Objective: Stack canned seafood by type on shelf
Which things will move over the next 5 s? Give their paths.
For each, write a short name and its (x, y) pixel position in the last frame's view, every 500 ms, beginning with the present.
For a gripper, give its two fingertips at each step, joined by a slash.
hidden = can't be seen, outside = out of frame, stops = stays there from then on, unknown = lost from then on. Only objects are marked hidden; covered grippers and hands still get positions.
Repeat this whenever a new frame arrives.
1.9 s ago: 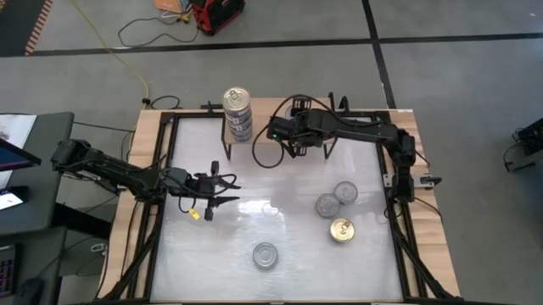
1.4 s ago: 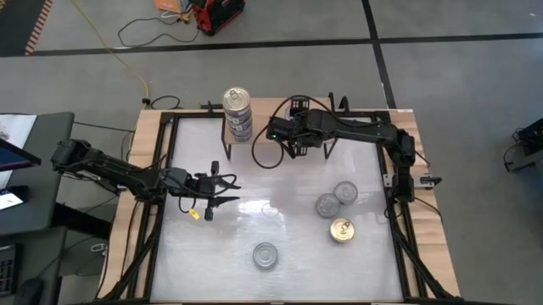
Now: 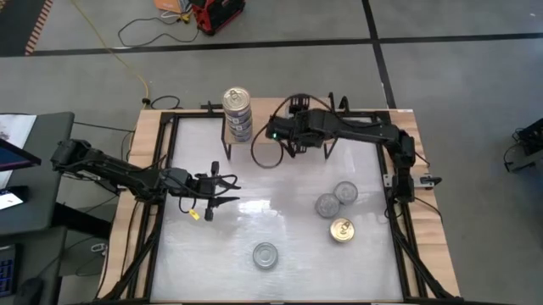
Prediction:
silver seafood can: (266, 255) (266, 255) (266, 255) (266, 255) (266, 255) (266, 255) (266, 255) (269, 244) (272, 233) (281, 224) (292, 217)
robot's left gripper: (241, 190)/(240, 198) (241, 190)/(240, 198) (240, 194)/(239, 201) (241, 202)/(240, 210) (256, 233)/(255, 240) (263, 233)/(265, 240) (261, 241)/(262, 246) (260, 243)/(260, 244) (261, 233)/(261, 233) (259, 221)/(259, 221) (281, 212)/(283, 223)
robot's right gripper: (294, 128)/(294, 112) (298, 167)/(302, 151) (302, 188)/(309, 172) (319, 202)/(326, 189) (294, 225)/(299, 211) (303, 229)/(309, 213) (306, 227)/(312, 211) (305, 228)/(312, 212) (308, 227)/(314, 211) (312, 224)/(320, 209) (320, 224)/(327, 208)

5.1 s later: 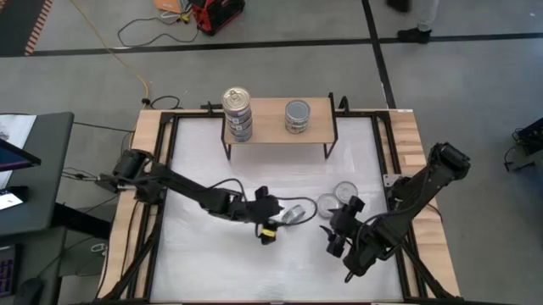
silver seafood can: (294, 215) (297, 211) (301, 207) (305, 202) (307, 198) (310, 199) (309, 188) (308, 176) (306, 164) (303, 133) (306, 134)
robot's left gripper: (285, 208)/(288, 222) (294, 201)/(299, 217) (298, 207)/(299, 214) (298, 199)/(299, 207) (300, 196)/(301, 203) (302, 196)/(302, 201) (300, 181)/(301, 187) (301, 180)/(301, 187) (300, 160)/(299, 166) (297, 134)/(297, 139) (299, 132)/(299, 137)
robot's right gripper: (321, 224)/(329, 209) (321, 224)/(329, 208) (327, 223)/(335, 207) (322, 229)/(329, 212) (315, 228)/(318, 223) (311, 213)/(309, 214) (320, 203)/(328, 192) (333, 180)/(340, 166) (334, 157)/(339, 144) (325, 138)/(328, 127) (321, 139)/(321, 126)

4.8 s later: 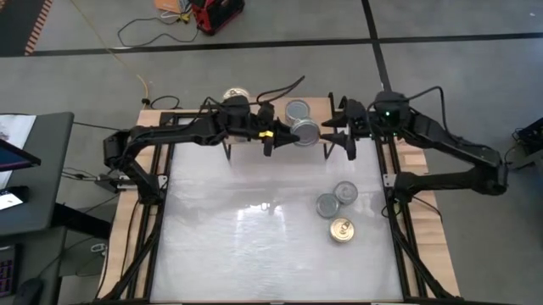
silver seafood can: (305, 132) (308, 136) (309, 136) (309, 137) (309, 126) (309, 115) (309, 104) (302, 104) stops
robot's left gripper: (298, 132)/(298, 137) (301, 136)/(301, 142) (302, 137)/(302, 143) (302, 137)/(302, 144) (290, 116)/(295, 136) (285, 168)/(285, 187) (274, 196)/(273, 215) stops
robot's right gripper: (320, 136)/(321, 124) (320, 139)/(319, 125) (308, 142)/(307, 129) (308, 139)/(307, 132) (317, 137)/(316, 130) (308, 116)/(310, 113) (306, 102)/(308, 101) (299, 102)/(301, 102) (299, 101)/(302, 101) (300, 102)/(305, 103) (304, 101)/(309, 99)

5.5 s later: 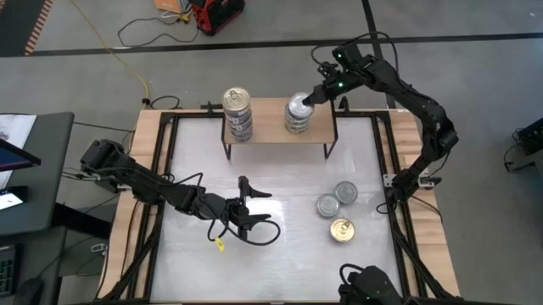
silver seafood can: (327, 205) (327, 205) (327, 205) (327, 205) (327, 205) (327, 205) (327, 205) (327, 205) hidden hidden (314, 217)
robot's left gripper: (272, 196)/(271, 214) (272, 195)/(271, 214) (271, 184)/(273, 203) (273, 184)/(275, 203) (273, 206)/(270, 225) (275, 196)/(274, 214) (287, 191)/(288, 207) (287, 187)/(289, 204) (279, 186)/(281, 204) stops
robot's right gripper: (302, 102)/(308, 100) (304, 97)/(310, 95) (320, 97)/(327, 87) (324, 151)/(330, 138) (321, 192)/(324, 176) (325, 202)/(330, 188) (332, 208)/(336, 194) (322, 214)/(324, 200) (300, 221)/(300, 207) (317, 215)/(317, 201) (302, 219)/(302, 205)

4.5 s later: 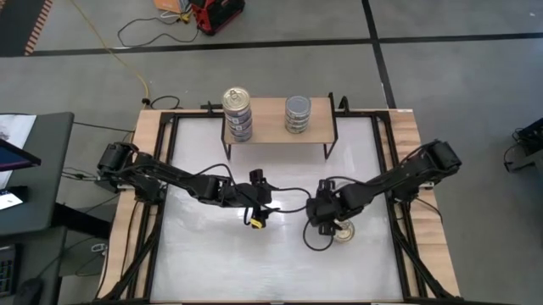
silver seafood can: hidden (314, 217) (311, 221) (309, 223) (309, 223) (310, 223) (310, 223) (308, 222) (302, 221) (299, 221) (297, 219)
robot's left gripper: (278, 190)/(279, 208) (279, 190)/(280, 207) (278, 190)/(279, 208) (278, 190)/(279, 208) (278, 189)/(279, 206) (276, 190)/(276, 207) (260, 195)/(260, 213) (243, 186)/(245, 204) (243, 185)/(244, 203) (242, 181)/(245, 199) (245, 186)/(247, 203)
robot's right gripper: (317, 215)/(317, 201) (302, 219)/(302, 205) (299, 222)/(299, 208) (295, 220)/(294, 207) (299, 210)/(300, 197) (299, 216)/(300, 202) (298, 222)/(299, 209) (298, 218)/(300, 205) (293, 219)/(295, 206) (289, 219)/(291, 206) (289, 210)/(291, 197)

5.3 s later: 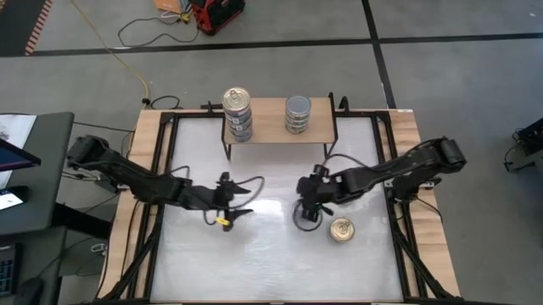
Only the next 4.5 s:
silver seafood can: (304, 211) (302, 211) (302, 211) (301, 212) (300, 212) (297, 207) (295, 200) (297, 196) (295, 193) (294, 192)
robot's left gripper: (253, 194)/(255, 211) (285, 195)/(290, 209) (294, 199)/(300, 208) (294, 208)/(294, 208) (292, 203)/(292, 203) (290, 202)/(290, 202) (286, 198)/(286, 198) (285, 198)/(285, 198) (283, 187)/(283, 187) (277, 192)/(277, 192)
robot's right gripper: (300, 201)/(304, 187) (319, 202)/(324, 188) (329, 208)/(332, 193) (328, 227)/(327, 212) (323, 234)/(321, 219) (313, 225)/(311, 211) (309, 220)/(306, 206) (309, 210)/(310, 195) (313, 219)/(314, 204) (315, 215)/(319, 201)

